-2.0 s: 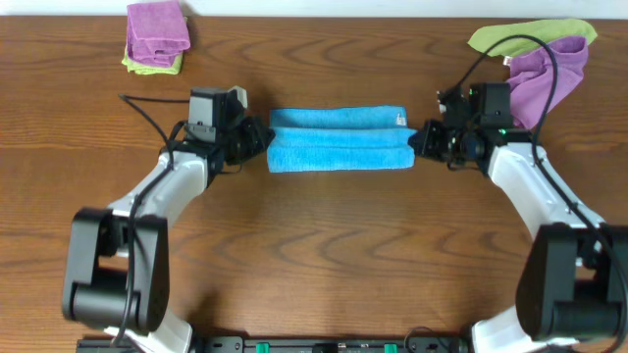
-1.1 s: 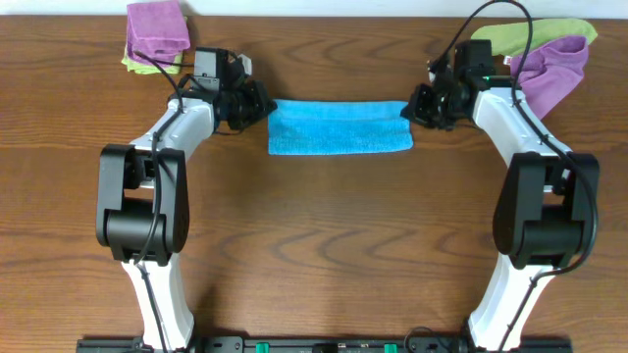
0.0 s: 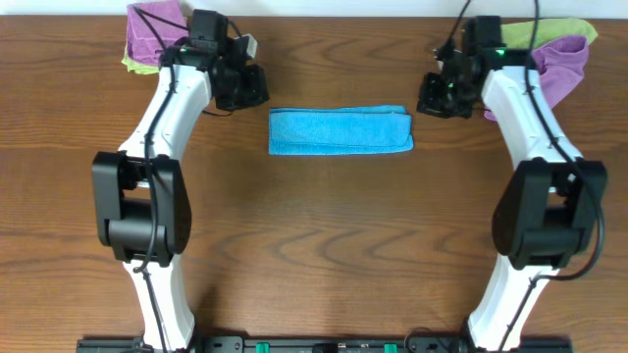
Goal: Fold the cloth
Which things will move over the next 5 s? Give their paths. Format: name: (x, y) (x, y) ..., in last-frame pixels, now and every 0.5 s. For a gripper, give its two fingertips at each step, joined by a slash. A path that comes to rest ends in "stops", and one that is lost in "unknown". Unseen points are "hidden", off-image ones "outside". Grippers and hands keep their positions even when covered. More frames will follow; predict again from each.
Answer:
blue cloth: (341, 130) (341, 130) (341, 130) (341, 130) (341, 130) (341, 130) (341, 130) (347, 132) (361, 135) (356, 136) (343, 136)
robot's left gripper: (267, 97)/(268, 97) (282, 110)/(283, 110) (276, 134)/(277, 134) (277, 137)/(278, 137) (278, 137)/(279, 137) (278, 137)/(279, 137) (278, 137)/(279, 137) (278, 138)/(279, 138) (256, 76)/(257, 76) (205, 72)/(206, 72) (175, 84)/(176, 84)
robot's right gripper: (417, 108)/(417, 108) (401, 116)/(401, 116) (404, 115)/(404, 115) (420, 116)/(420, 116) (418, 113)/(447, 123) (401, 122)/(421, 134) (390, 125)/(403, 136) (397, 136)/(397, 136) (428, 135)/(428, 135) (393, 119)/(393, 119) (359, 127)/(359, 127)

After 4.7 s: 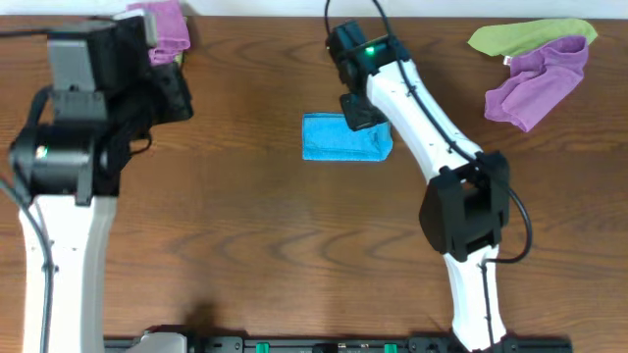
robot's left gripper: (180, 77)/(181, 77) (175, 86)/(176, 85) (174, 86)/(176, 85) (172, 82)/(178, 81) (186, 82)/(195, 81) (241, 104)/(255, 99) (290, 118)/(306, 115) (289, 124)/(305, 121) (294, 141)/(308, 139) (309, 142)/(325, 139) (292, 144)/(313, 136)
robot's right gripper: (375, 120)/(375, 120) (345, 129)/(345, 129) (329, 134)/(329, 134) (299, 143)/(314, 134) (303, 139)/(323, 129) (363, 107)/(363, 107) (376, 120)/(376, 120) (385, 129)/(385, 129) (384, 127)/(384, 127) (377, 135)/(377, 135) (375, 136)/(375, 136)

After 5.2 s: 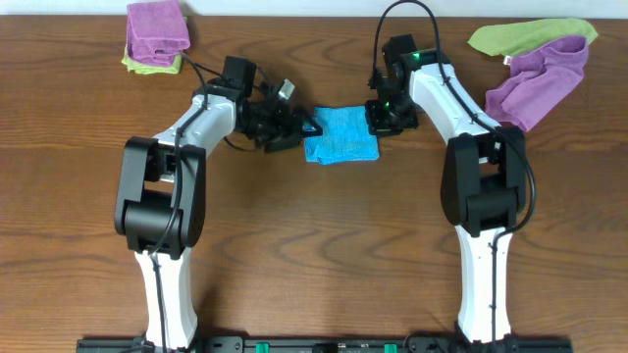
blue cloth: (342, 135) (342, 135) (341, 135) (338, 134) (335, 131) hidden hidden (159, 12) (156, 19) (154, 25) (152, 28)
robot's left gripper: (300, 143)/(321, 132) (306, 147)/(331, 139) (301, 148)/(329, 141) (313, 148)/(323, 146) (291, 105)/(292, 105) outside outside (156, 18)/(157, 17) (145, 39)/outside (152, 52)/(163, 13) (150, 78)/(171, 41)
robot's right gripper: (375, 136)/(375, 136) (375, 136)/(375, 136) (375, 136)/(375, 136) (365, 138)/(365, 138) (377, 141)/(377, 141) (379, 136)/(379, 136) (379, 133)/(379, 133) (382, 134)/(382, 134) (382, 130)/(382, 130) (381, 115)/(381, 115) (387, 108)/(387, 108)

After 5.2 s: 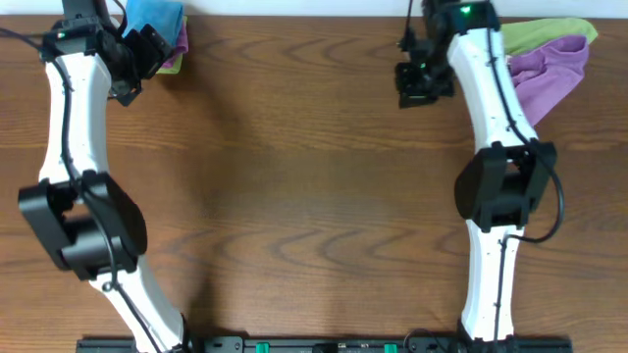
robot's left gripper: (140, 85)/(171, 52) (139, 93)/(190, 75) (161, 142)/(221, 137) (153, 210)/(212, 209) (160, 218)/(215, 212) (104, 188)/(173, 185) (104, 231)/(164, 220) (123, 243)/(178, 232) (136, 248)/(186, 239) (141, 249)/(191, 240) (141, 249)/(191, 240)
robot's right gripper: (403, 106)/(407, 106) (427, 87)/(454, 84) (468, 153)/(526, 137) (479, 253)/(551, 229) (479, 261)/(549, 237) stops

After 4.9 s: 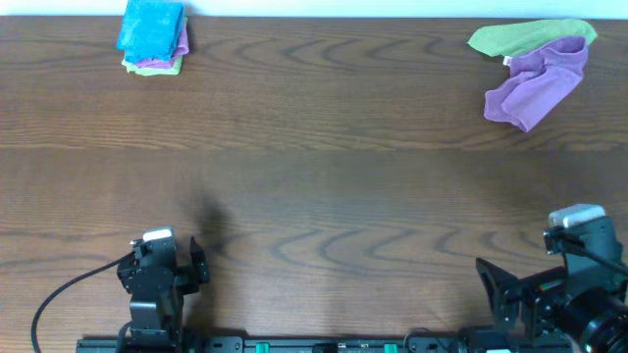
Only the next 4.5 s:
robot's right gripper: (478, 261)/(549, 238) (478, 261)/(549, 238) (480, 262)/(554, 237) (439, 240)/(495, 225) (424, 240)/(473, 228) (431, 236)/(481, 225) stops

